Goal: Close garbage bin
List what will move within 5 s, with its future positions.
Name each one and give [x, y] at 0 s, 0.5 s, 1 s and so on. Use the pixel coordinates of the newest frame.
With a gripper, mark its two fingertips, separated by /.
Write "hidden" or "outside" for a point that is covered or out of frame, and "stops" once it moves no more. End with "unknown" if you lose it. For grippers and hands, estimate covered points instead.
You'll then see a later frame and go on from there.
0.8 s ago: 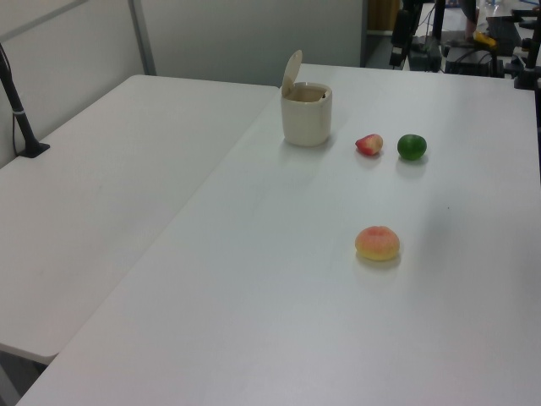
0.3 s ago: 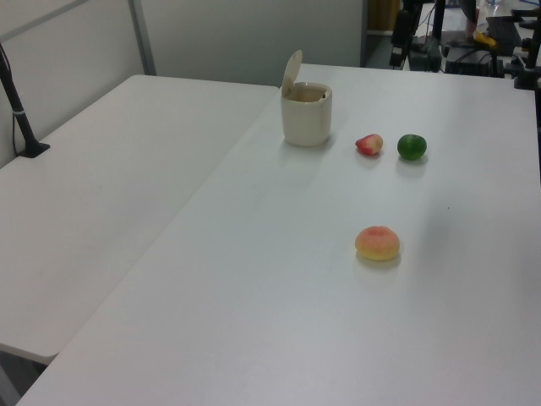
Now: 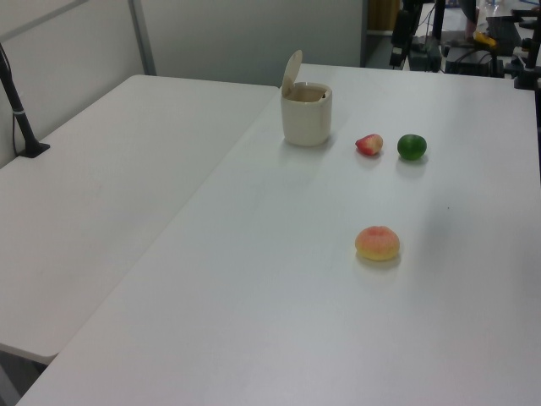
gripper: [403, 54]/[394, 65] [402, 57]/[394, 66] [397, 62]/[393, 67] [395, 65]/[395, 65] [366, 58]/[366, 58] [328, 37]/[327, 37] [308, 22]/[308, 22] [298, 30]/[298, 30] [292, 47]/[291, 47] [291, 53]/[291, 53] [293, 57]/[293, 57]

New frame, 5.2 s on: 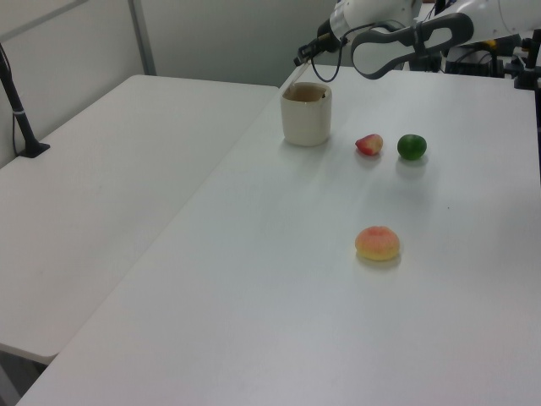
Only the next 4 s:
gripper: [297, 63]/[297, 63] [310, 84]/[310, 84] [315, 92]/[315, 92] [316, 92]/[316, 93] [322, 83]/[322, 83] [357, 51]/[348, 54] [402, 32]/[381, 36] [414, 42]/[396, 47] [404, 50]/[395, 60]

